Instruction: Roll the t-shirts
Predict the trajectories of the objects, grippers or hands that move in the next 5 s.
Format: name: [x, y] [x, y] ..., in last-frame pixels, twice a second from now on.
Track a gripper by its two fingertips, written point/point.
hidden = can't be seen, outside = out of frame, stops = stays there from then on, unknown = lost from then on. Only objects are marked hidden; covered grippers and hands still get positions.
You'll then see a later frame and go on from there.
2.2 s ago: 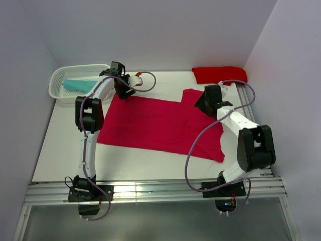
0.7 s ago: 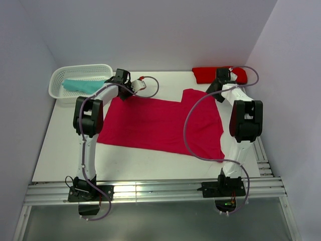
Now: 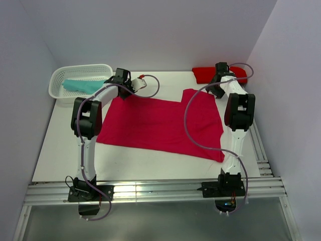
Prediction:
crimson t-shirt: [164, 126] [164, 126] [164, 126] [164, 126] [164, 126] [164, 126] [164, 126] [163, 126] [161, 128] [161, 130] [160, 132]
robot's left gripper: [127, 95]/[127, 95] [126, 95]/[126, 95] [126, 95]/[126, 95] [126, 95]/[126, 95] [126, 95]/[126, 95] [126, 95]/[126, 95] [125, 94]/[125, 94] [124, 98]/[124, 98] [120, 98]/[120, 98] [118, 103]/[118, 103] [117, 109]/[117, 109]
robot's right gripper: [209, 93]/[216, 98] [212, 97]/[212, 97] [213, 98]/[213, 98] [212, 96]/[218, 100] [210, 91]/[217, 95] [211, 97]/[213, 98] [212, 100]/[212, 100] [214, 97]/[214, 97] [215, 106]/[215, 106] [217, 116]/[217, 116] [217, 125]/[217, 125]

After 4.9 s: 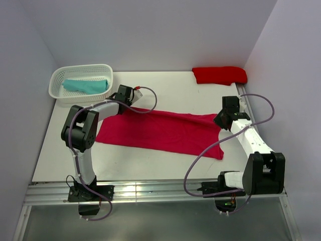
robot's left gripper: [117, 106]/[117, 106] [116, 112]/[116, 112] [116, 113]/[116, 113] [116, 117]/[116, 117] [115, 121]/[115, 121] [114, 122]/[115, 123] [114, 118]/[118, 122] [122, 109]/[126, 113] [123, 111]/[128, 116] stops
robot's right gripper: [217, 123]/[217, 123] [218, 128]/[218, 128] [220, 129]/[220, 129] [221, 130]/[221, 130] [220, 134]/[220, 134] [219, 135]/[219, 135] [218, 130]/[222, 134] [204, 119]/[209, 122] [187, 117]/[193, 119] [188, 120]/[193, 122] [190, 123]/[190, 123]

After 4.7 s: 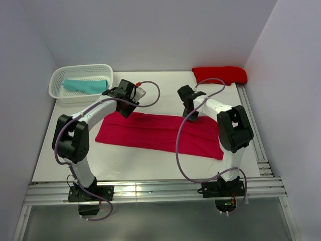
robot's right gripper: [190, 121]/[191, 121] [189, 125]/[189, 125] [184, 141]/[184, 141] [179, 140]/[184, 143] [197, 128]/[202, 131] [199, 130]/[203, 132] [203, 138]/[207, 141] [209, 131]/[211, 133] [208, 137]/[210, 138] [210, 140]/[212, 141] [208, 141]/[212, 143]

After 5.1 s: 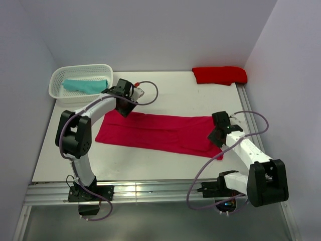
crimson t-shirt: [160, 133] [160, 133] [160, 133] [160, 133] [160, 133] [163, 132] [176, 130] [178, 130] stops
robot's left gripper: [121, 111]/[126, 115] [118, 111]/[122, 114] [117, 109]/[121, 112] [116, 109]/[121, 112] [117, 103]/[123, 107] [115, 94]/[121, 98] [115, 103]/[121, 107] [119, 108]/[125, 112] [120, 113]/[126, 115] [122, 113]/[126, 114] [123, 113]/[126, 114]
robot's right gripper: [211, 140]/[215, 143] [211, 128]/[218, 135] [213, 130]/[221, 137] [215, 128]/[225, 137] [213, 135]/[221, 141] [218, 136]/[218, 136] [234, 130]/[234, 130] [235, 123]/[243, 129] [181, 123]/[189, 127] [130, 128]/[138, 130] [118, 137]/[126, 138]

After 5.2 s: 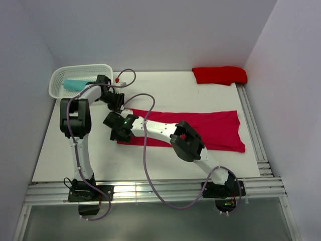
robot's left gripper: [124, 113]/[127, 114] [126, 114]/[127, 114] [128, 114]/[128, 114] [126, 113]/[126, 113] [126, 111]/[126, 111] [129, 111]/[129, 111] [133, 109]/[133, 109] [134, 108]/[135, 108] [136, 109]/[138, 111] [138, 105]/[145, 110] [142, 96]/[151, 102]
robot's right gripper: [115, 139]/[123, 140] [120, 142]/[124, 142] [122, 142]/[122, 142] [123, 142]/[123, 142] [125, 142]/[125, 142] [130, 143]/[130, 143] [130, 141]/[130, 141] [130, 135]/[130, 135] [139, 139]/[139, 139] [141, 140]/[141, 140] [142, 140]/[142, 140]

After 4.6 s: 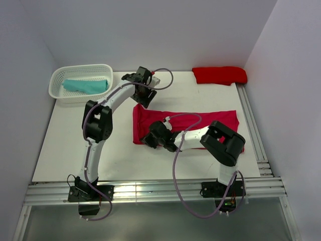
robot's left gripper: [140, 103]/[147, 108] [141, 97]/[149, 102] [128, 111]/[136, 115] [129, 112]/[136, 115] [133, 110]/[140, 114] [136, 110]/[143, 114] [138, 110]/[144, 114] [137, 109]/[144, 114] [130, 106]/[138, 109] [136, 112]/[141, 112] [141, 114]/[142, 114]
robot's right gripper: [141, 139]/[141, 139] [143, 141]/[143, 141] [145, 139]/[145, 139] [145, 139]/[145, 139] [147, 133]/[150, 136] [140, 125]/[146, 128] [145, 138]/[145, 138] [146, 141]/[146, 141] [146, 141]/[146, 141] [146, 142]/[147, 142] [144, 140]/[151, 143]

